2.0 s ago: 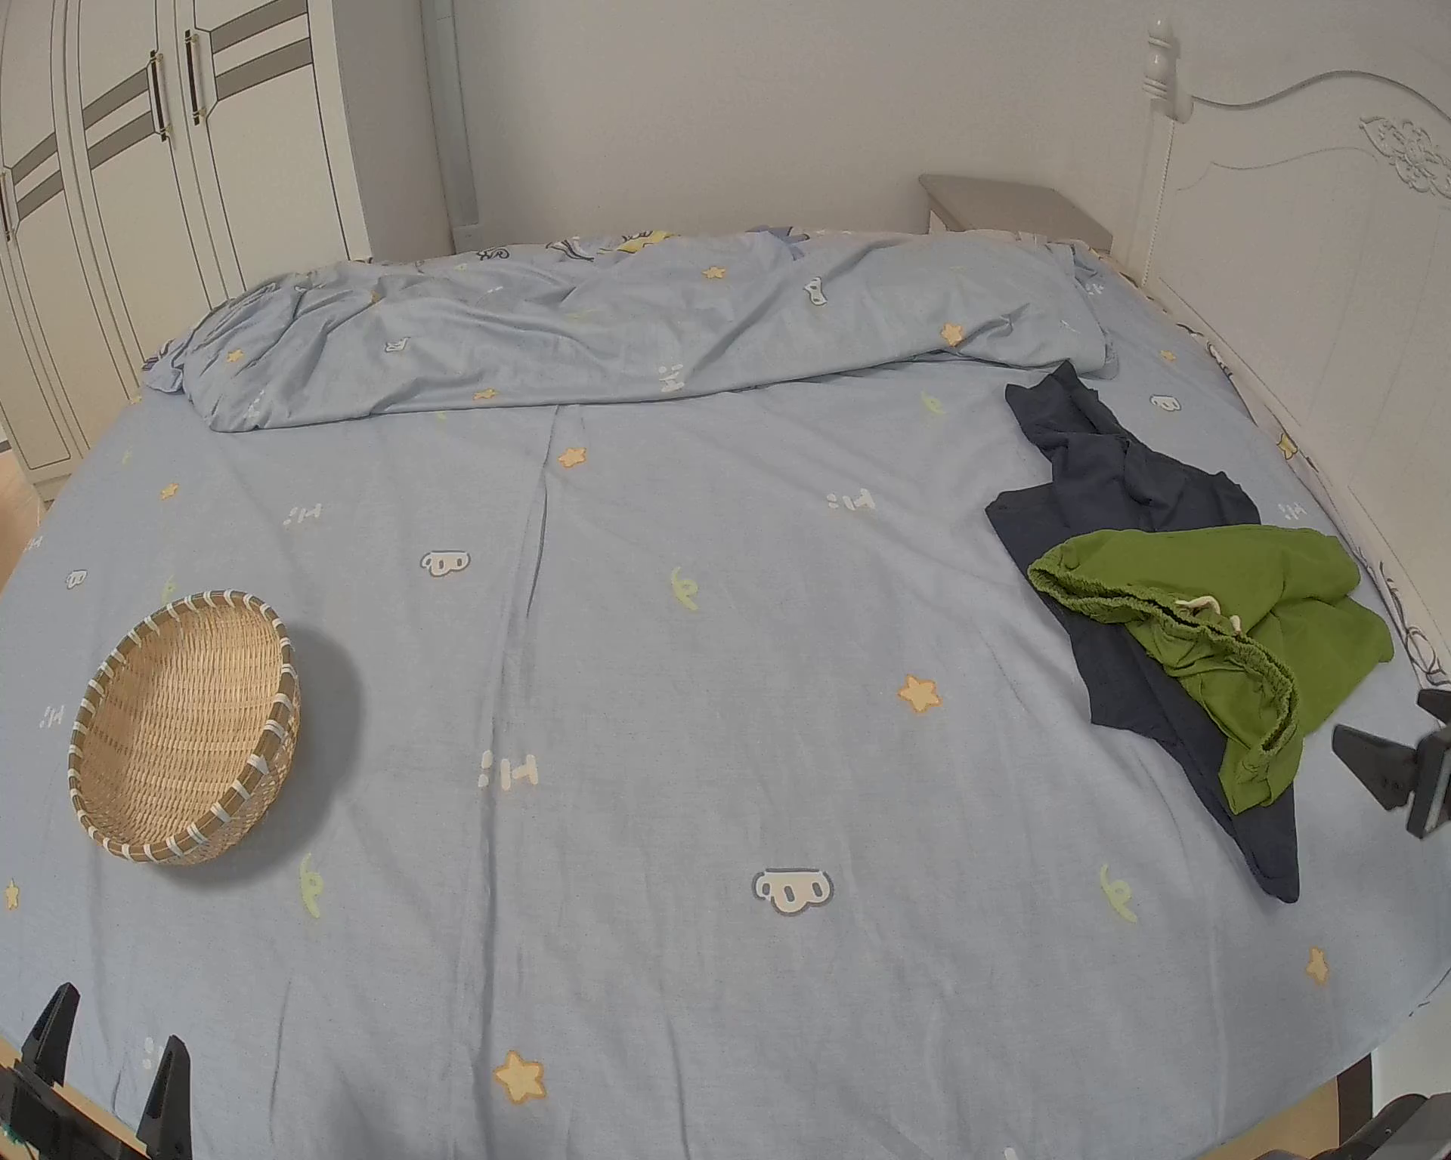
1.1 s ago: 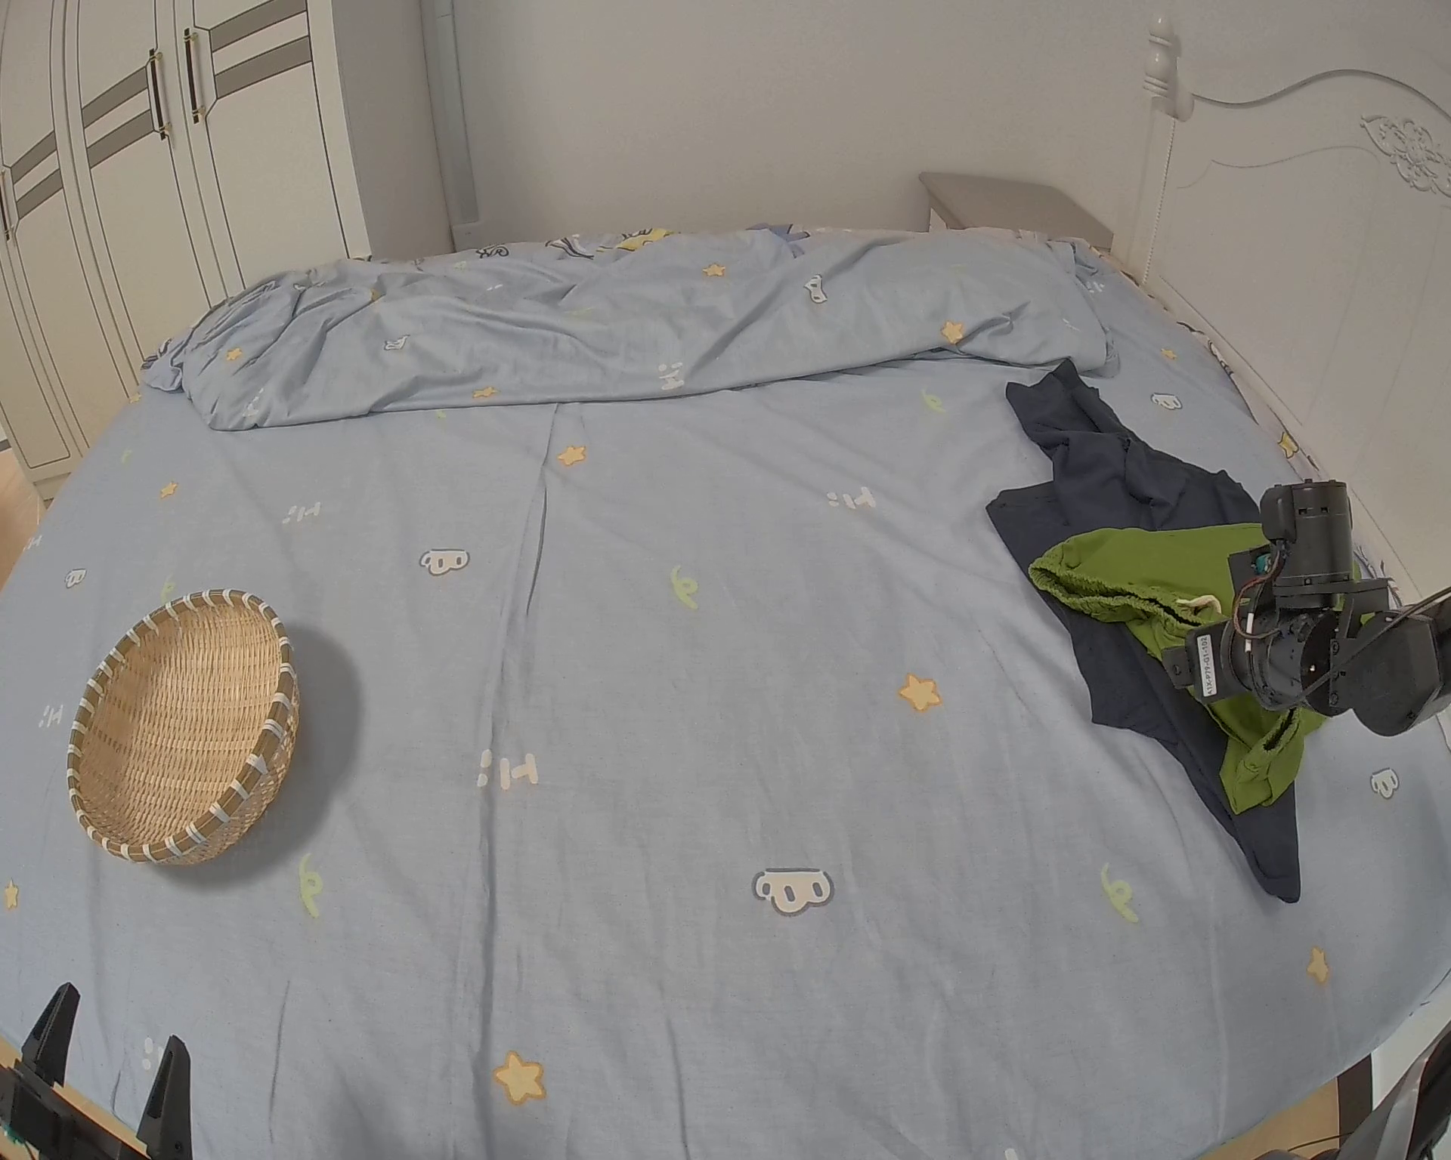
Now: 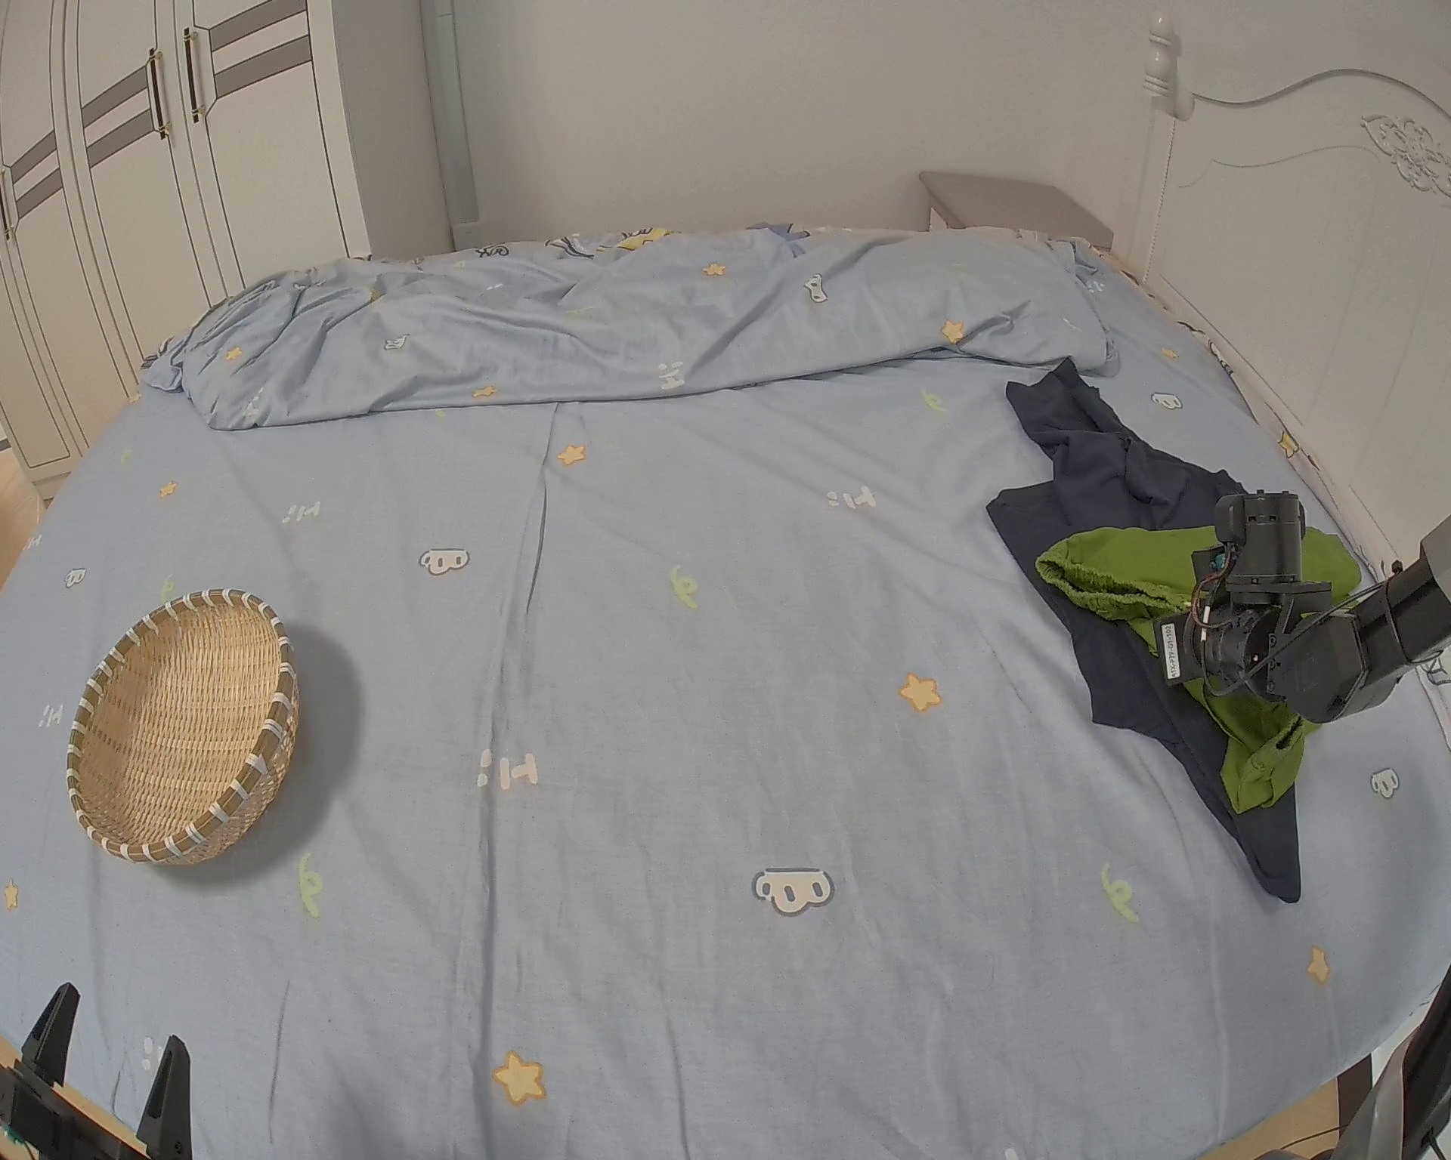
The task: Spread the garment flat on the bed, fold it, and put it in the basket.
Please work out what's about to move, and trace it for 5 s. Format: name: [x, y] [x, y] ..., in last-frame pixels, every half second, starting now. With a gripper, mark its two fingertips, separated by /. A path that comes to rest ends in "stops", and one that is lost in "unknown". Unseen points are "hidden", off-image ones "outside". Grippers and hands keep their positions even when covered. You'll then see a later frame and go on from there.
green drawstring shorts: [1229, 632] [1226, 629] [1205, 643] [1112, 681] [964, 715] [878, 758] [820, 792] stops
robot's left gripper: [75, 983]/[180, 1038] [76, 983]/[180, 1038] [75, 983]/[180, 1038] [76, 983]/[180, 1038] [75, 983]/[180, 1038] [76, 983]/[180, 1038] [76, 983]/[180, 1038] [76, 982]/[183, 1040] [37, 947]/[128, 1002] [60, 782]/[129, 836] [397, 968]/[497, 1054]
robot's right gripper: [1182, 626]/[1201, 621] [1169, 588]/[1177, 586] [1095, 591]/[1105, 592] [941, 588]/[953, 588] [676, 537]/[692, 540] [578, 600]/[594, 603] [508, 681]/[644, 692] [620, 670]/[772, 683] [899, 600]/[1026, 630] [997, 617]/[1113, 647] [1069, 646]/[1175, 669]

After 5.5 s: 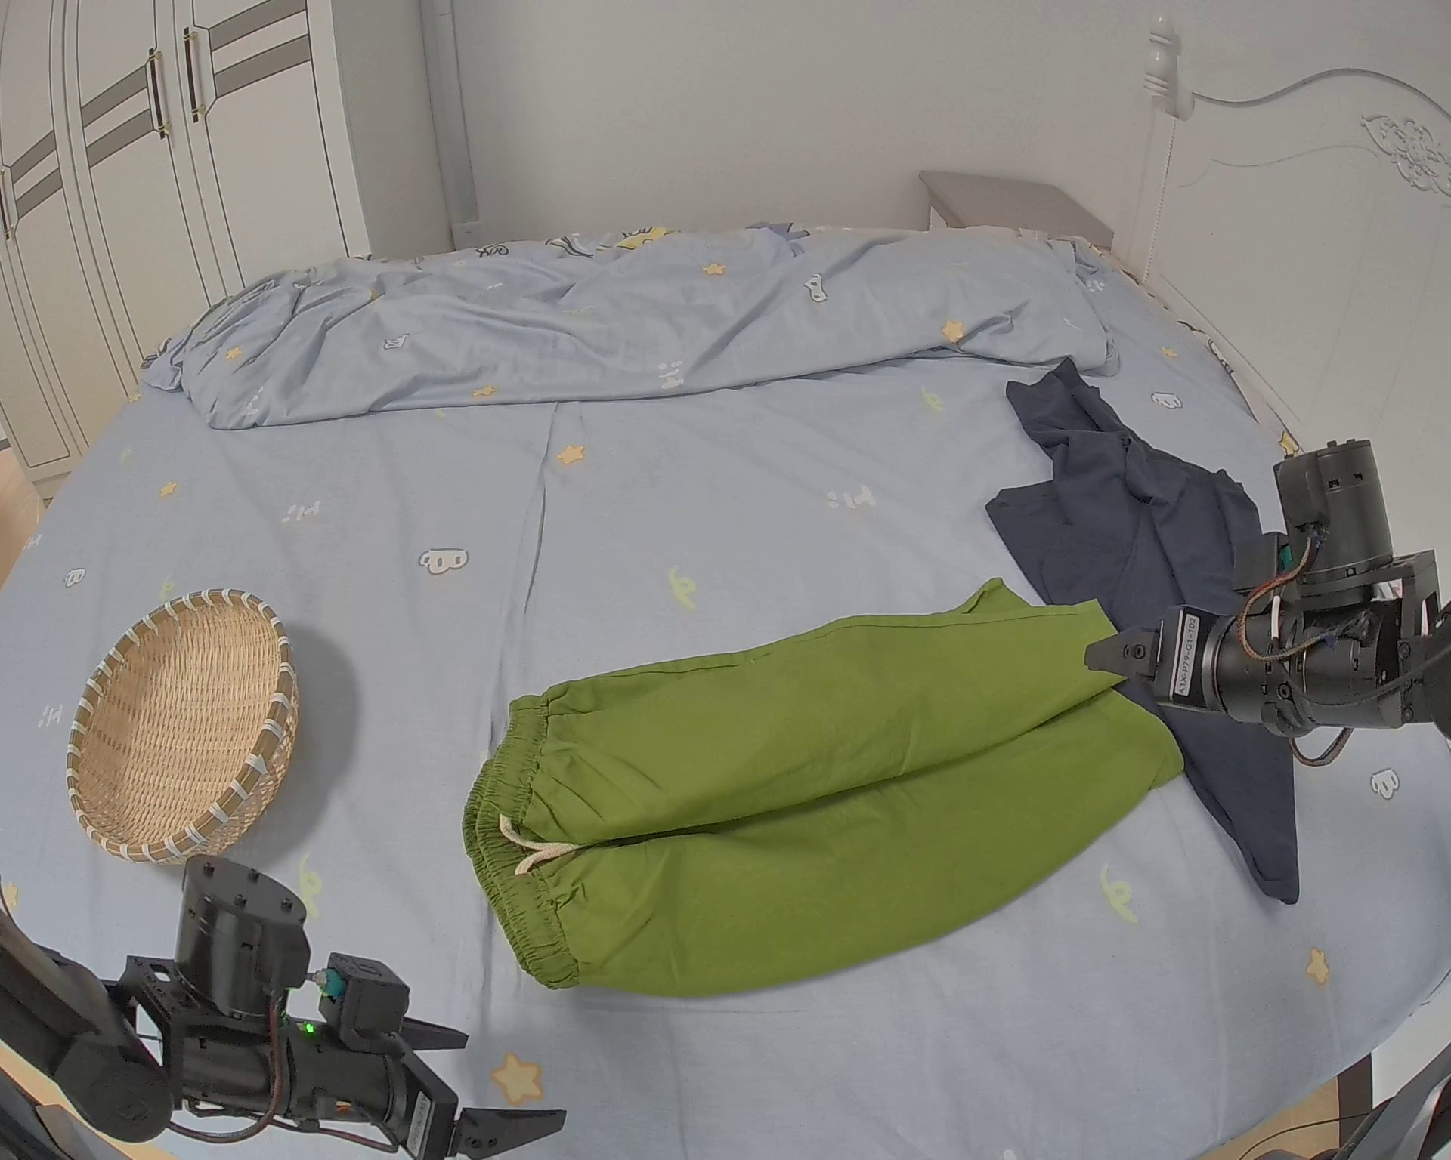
green drawstring shorts: [816, 795] [816, 795] [816, 795] [813, 798] [795, 814] [777, 829] [742, 862] [712, 902] stops
robot's left gripper: [464, 1035]/[557, 1114] [500, 985]/[594, 1073] [544, 940]/[639, 1024] [546, 936]/[640, 1017] [578, 956]/[589, 965] [508, 954]/[519, 961] [421, 1033]/[431, 1036] [388, 1103]/[397, 1110] [383, 1095]/[392, 1102] stops
robot's right gripper: [1092, 655]/[1196, 678] [1094, 655]/[1197, 678] [1099, 642]/[1201, 668] [1099, 649]/[1201, 674] [1101, 649]/[1202, 674] [1097, 651]/[1197, 675] [1082, 698]/[1180, 716] [1083, 827]/[1165, 835] [1064, 879]/[1125, 892] [1070, 877]/[1112, 901] [1052, 893]/[1085, 916]

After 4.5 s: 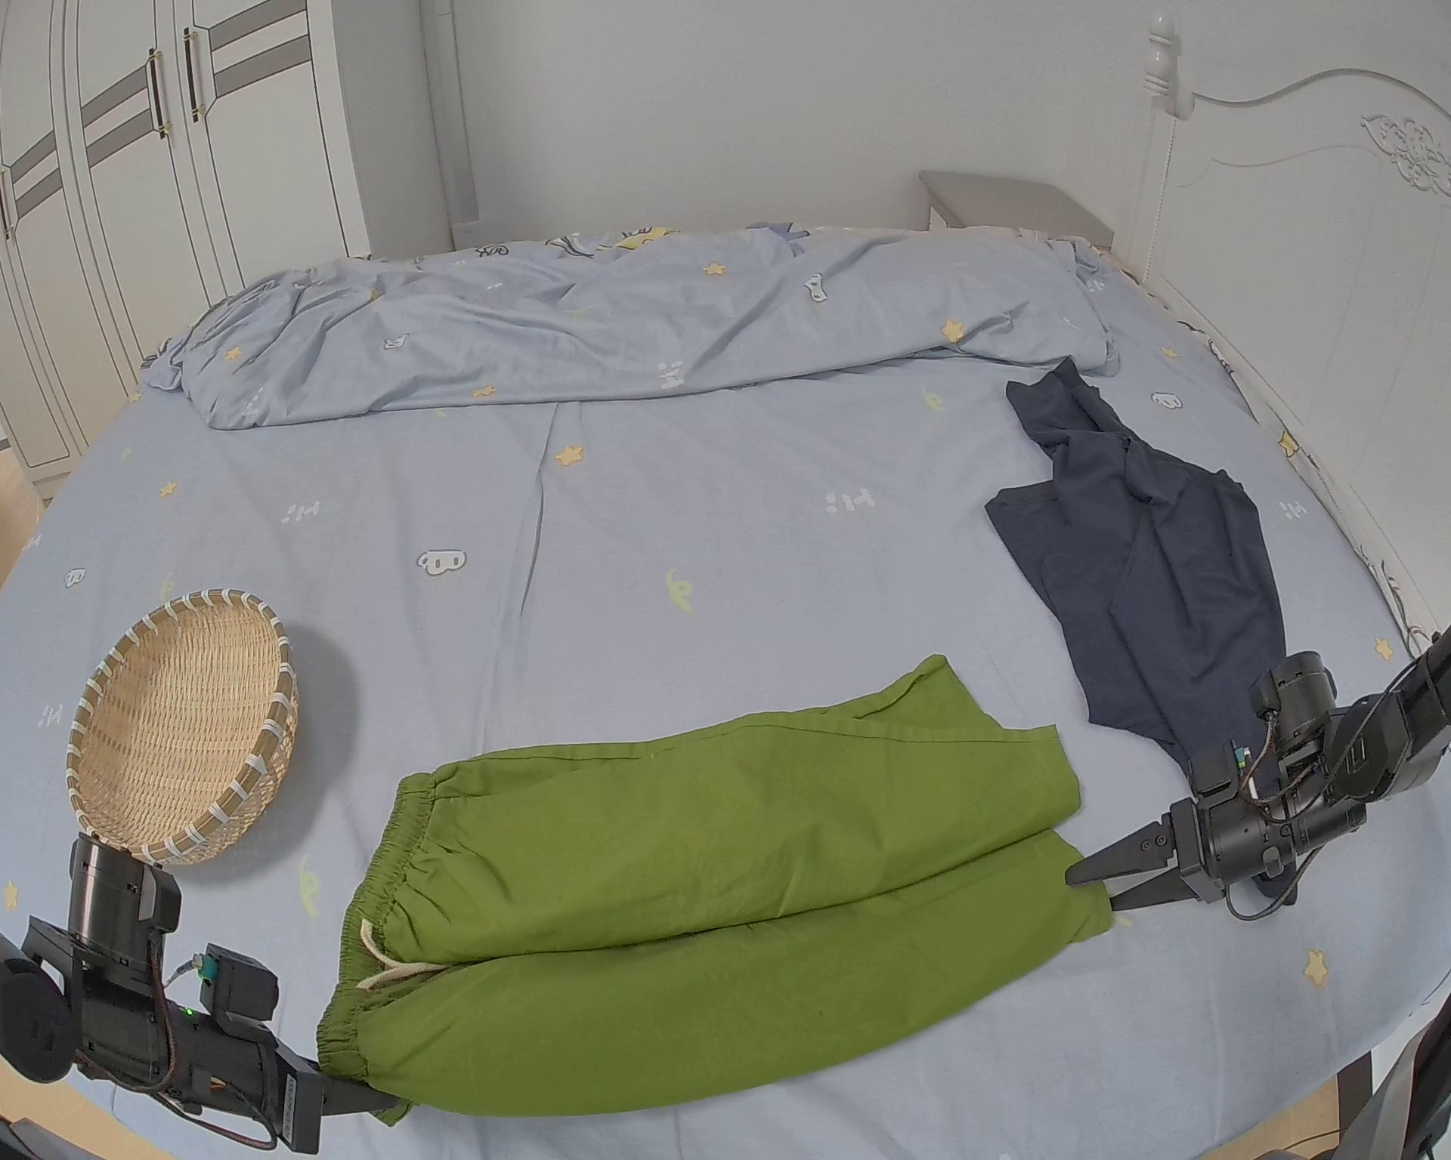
green drawstring shorts: [707, 906] [707, 906] [707, 902] [715, 905] [727, 932] [737, 943] stops
robot's left gripper: [385, 1087]/[395, 1094] [385, 1085]/[395, 1092] [381, 1082]/[391, 1089] [359, 1075]/[369, 1080] [374, 1090]/[383, 1095] [374, 1076]/[383, 1080] [341, 1058]/[419, 1098] [288, 976]/[365, 1020] [271, 891]/[336, 904] [338, 728]/[422, 685] [417, 766]/[497, 734]
robot's right gripper: [1070, 877]/[1112, 901] [1052, 893]/[1085, 916] [1077, 907]/[1079, 910] [1097, 922]/[1102, 923] [1119, 1012]/[1124, 1010] [1132, 1048]/[1138, 1046] [1101, 1058]/[1165, 1035] [1131, 958]/[1193, 934] [1151, 838]/[1211, 826] [1145, 749]/[1209, 752] [1131, 764]/[1198, 766]

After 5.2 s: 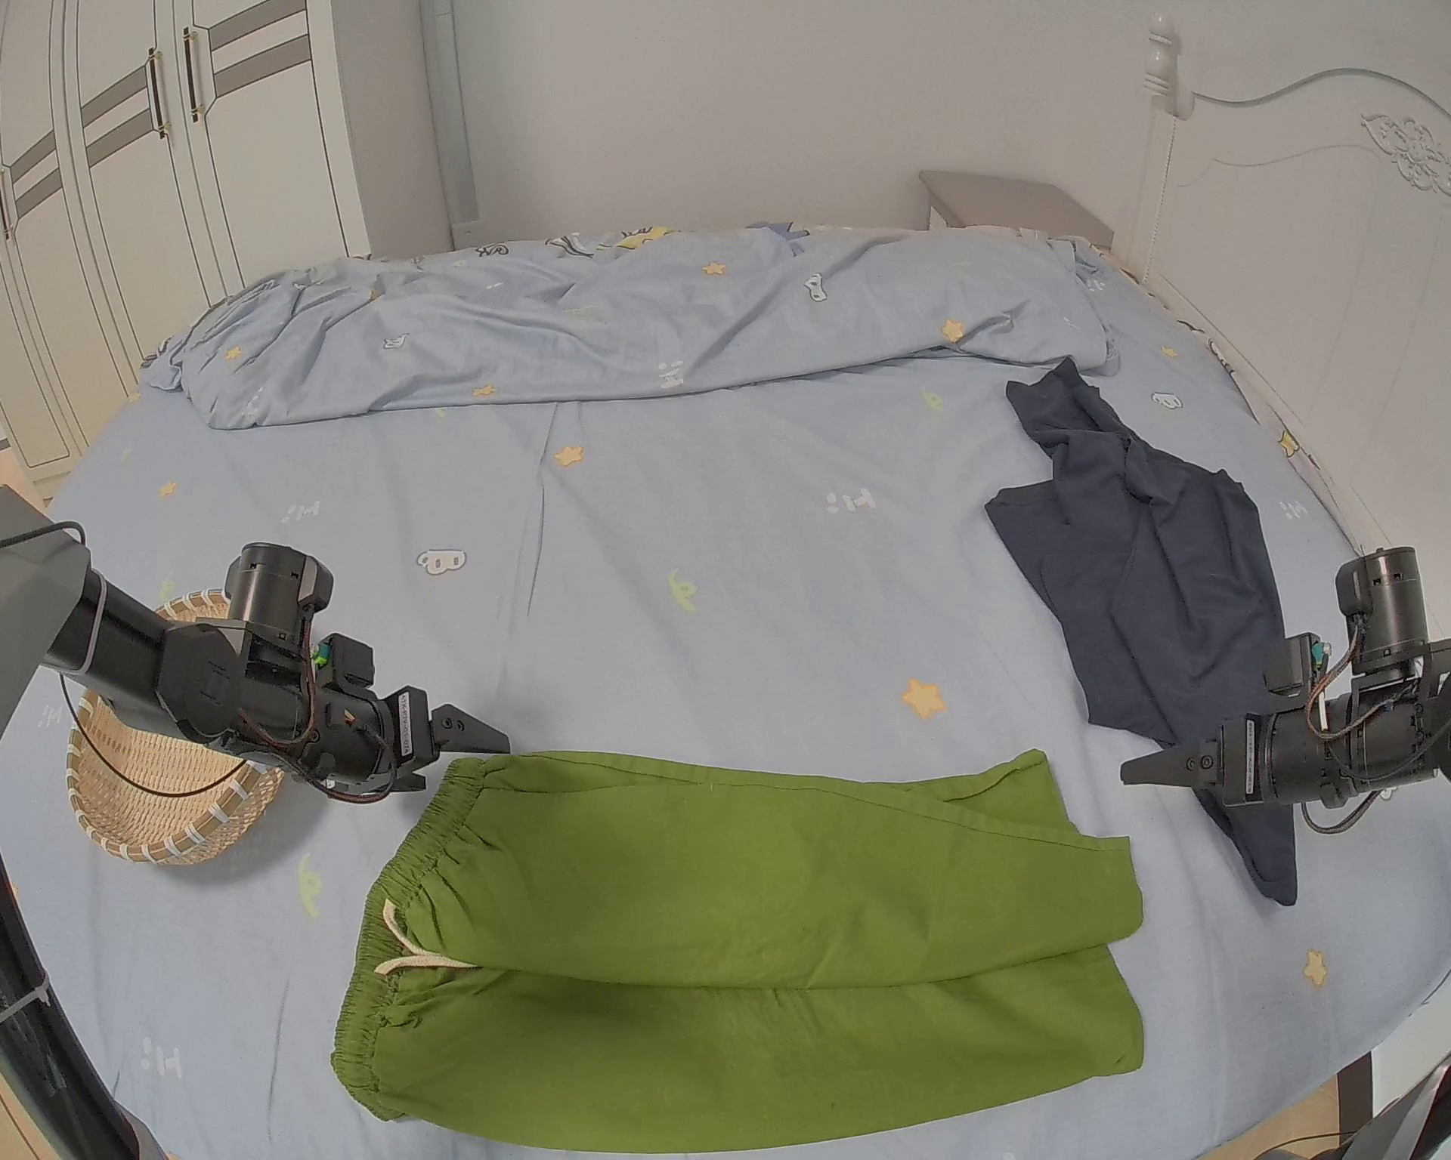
green drawstring shorts: [734, 952] [734, 952] [730, 949] [727, 946] [725, 945] [725, 945] [725, 944] [725, 936] [726, 901] [728, 855] [728, 825]
robot's left gripper: [424, 776]/[505, 745] [466, 776]/[474, 773] [441, 760]/[446, 758] [431, 755]/[436, 753] [426, 754]/[431, 752] [427, 755]/[432, 753] [427, 755]/[432, 753] [416, 748]/[421, 746] [389, 708]/[394, 705] [366, 663]/[370, 661] [359, 636]/[363, 634]
robot's right gripper: [1126, 773]/[1193, 774] [1127, 773]/[1195, 775] [1130, 771]/[1198, 776] [1092, 825]/[1160, 827] [1054, 852]/[1124, 850] [1036, 846]/[1100, 849] [1080, 841]/[1084, 842] [1095, 822]/[1100, 823] [1083, 688]/[1089, 687] [1014, 538]/[1021, 537] [982, 462]/[989, 462]

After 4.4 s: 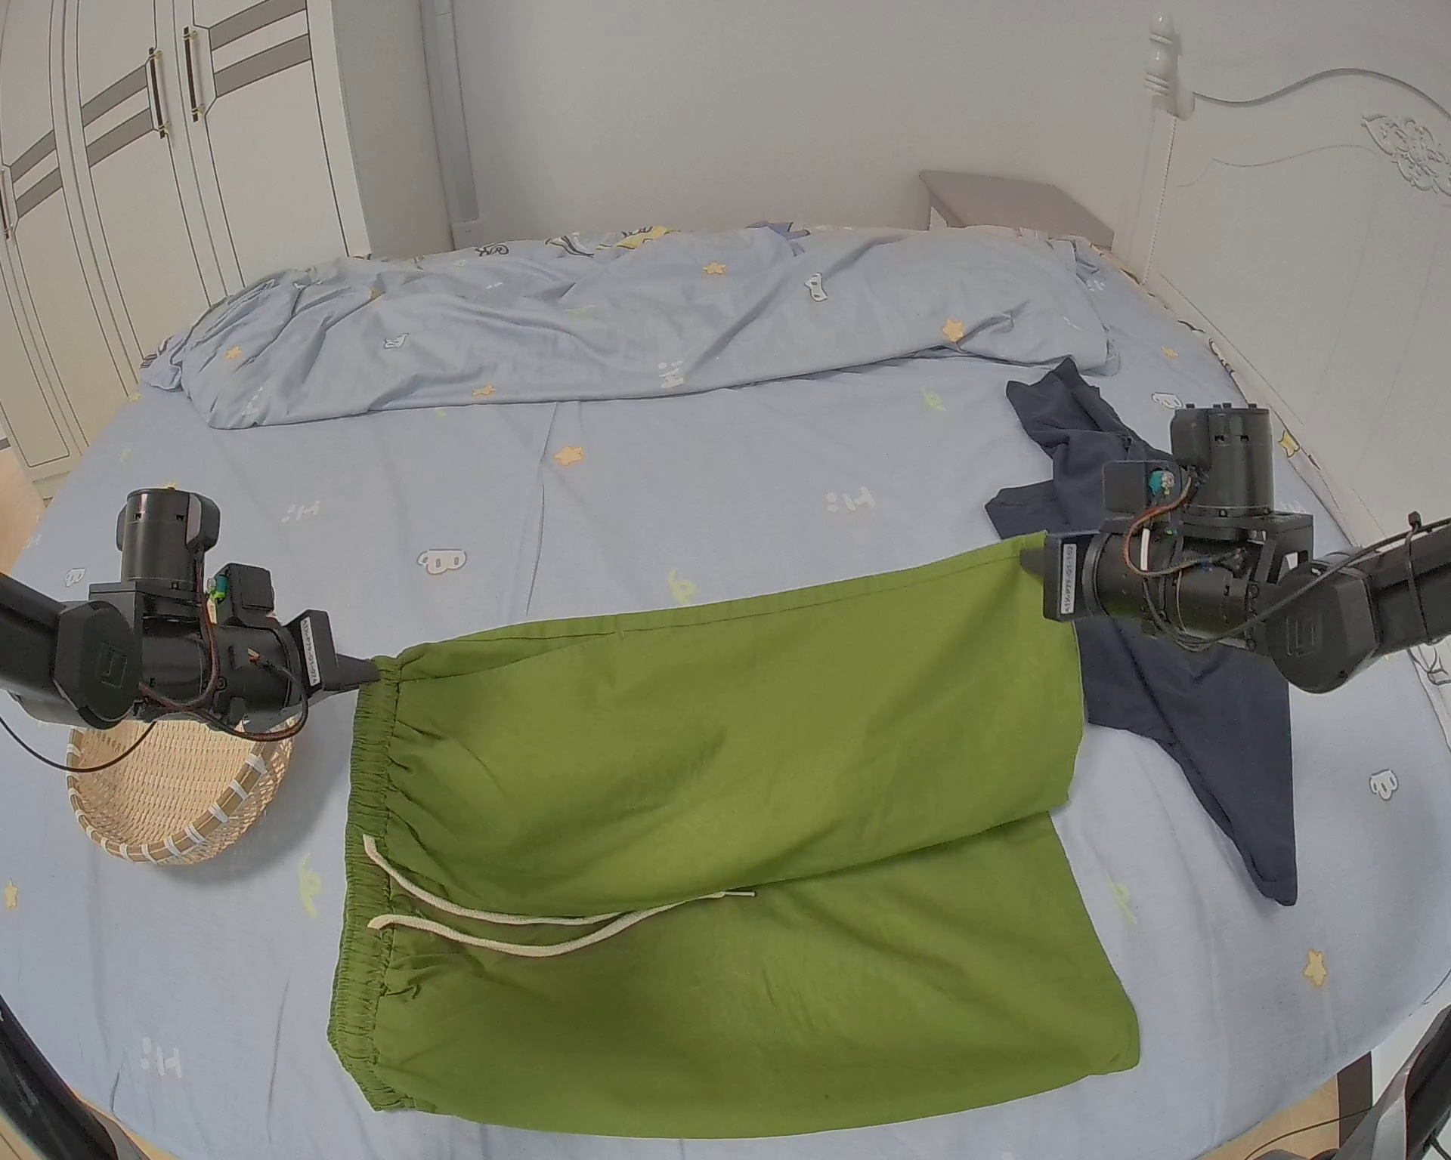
green drawstring shorts: [728, 861] [728, 831] [726, 809] [722, 801] [719, 797] [711, 799] [710, 816] stops
robot's left gripper: [370, 673]/[375, 670] [359, 642]/[364, 640] [349, 630]/[354, 628] [342, 624]/[347, 622] [343, 611]/[348, 609] [339, 599]/[343, 596] [325, 612]/[400, 584] [317, 583]/[398, 550] [311, 719]/[384, 677] [334, 1026]/[404, 1020] [355, 1064]/[420, 1059]
robot's right gripper: [1026, 555]/[1033, 554] [990, 470]/[997, 469] [958, 456]/[965, 455] [945, 448]/[952, 447] [951, 445]/[958, 445] [943, 456]/[951, 455] [899, 467]/[991, 460] [934, 451]/[1027, 451] [1012, 587]/[1106, 590] [1121, 732]/[1214, 739] [1146, 739]/[1236, 748]

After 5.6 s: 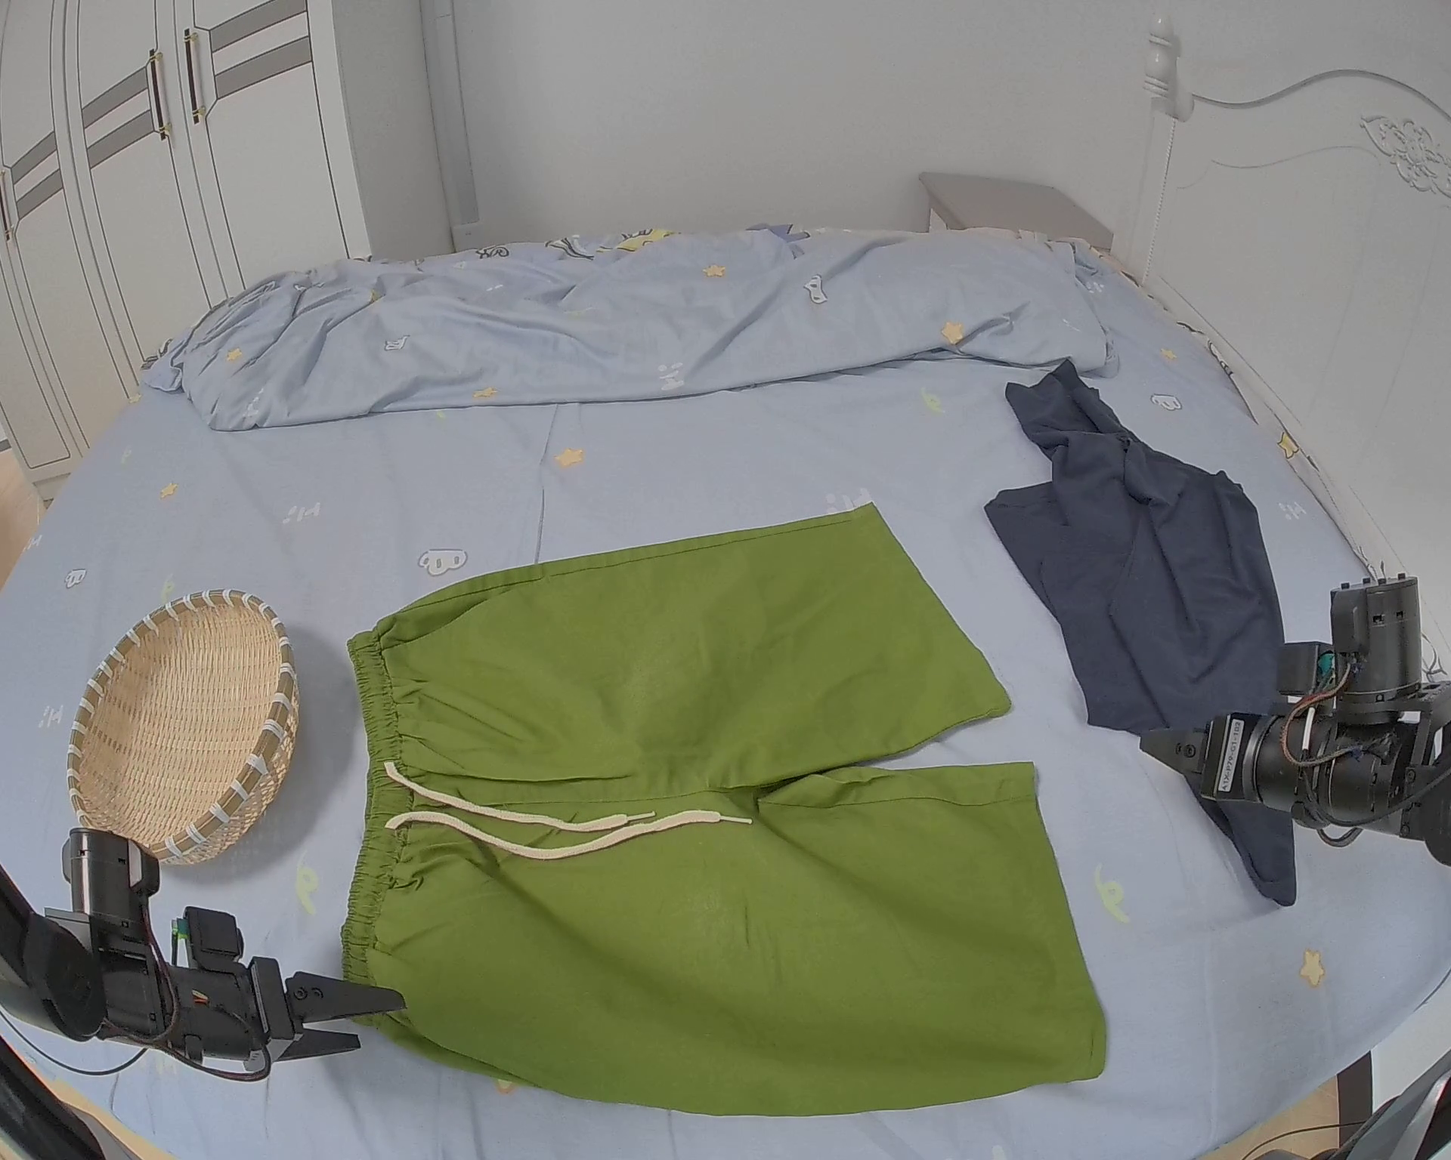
green drawstring shorts: [710, 816] [710, 816] [710, 816] [710, 817] [708, 821] [700, 827] [698, 829] [698, 830] [698, 831] [699, 834] [703, 847]
robot's left gripper: [356, 1033]/[399, 1000] [361, 1016]/[407, 984] [364, 1000]/[409, 970] [382, 997]/[387, 995] [350, 1019]/[355, 1018] [332, 1026]/[337, 1025] stops
robot's right gripper: [1147, 739]/[1237, 748] [1144, 745]/[1236, 753] [1144, 748]/[1235, 756] [1144, 749]/[1235, 756] [1122, 795]/[1211, 796] [1074, 931]/[1143, 926] [1045, 1024]/[1105, 1014] [1009, 1089]/[1061, 1076] [999, 1107]/[1052, 1092] [1038, 1094]/[1047, 1092] [1062, 1127]/[1066, 1124]

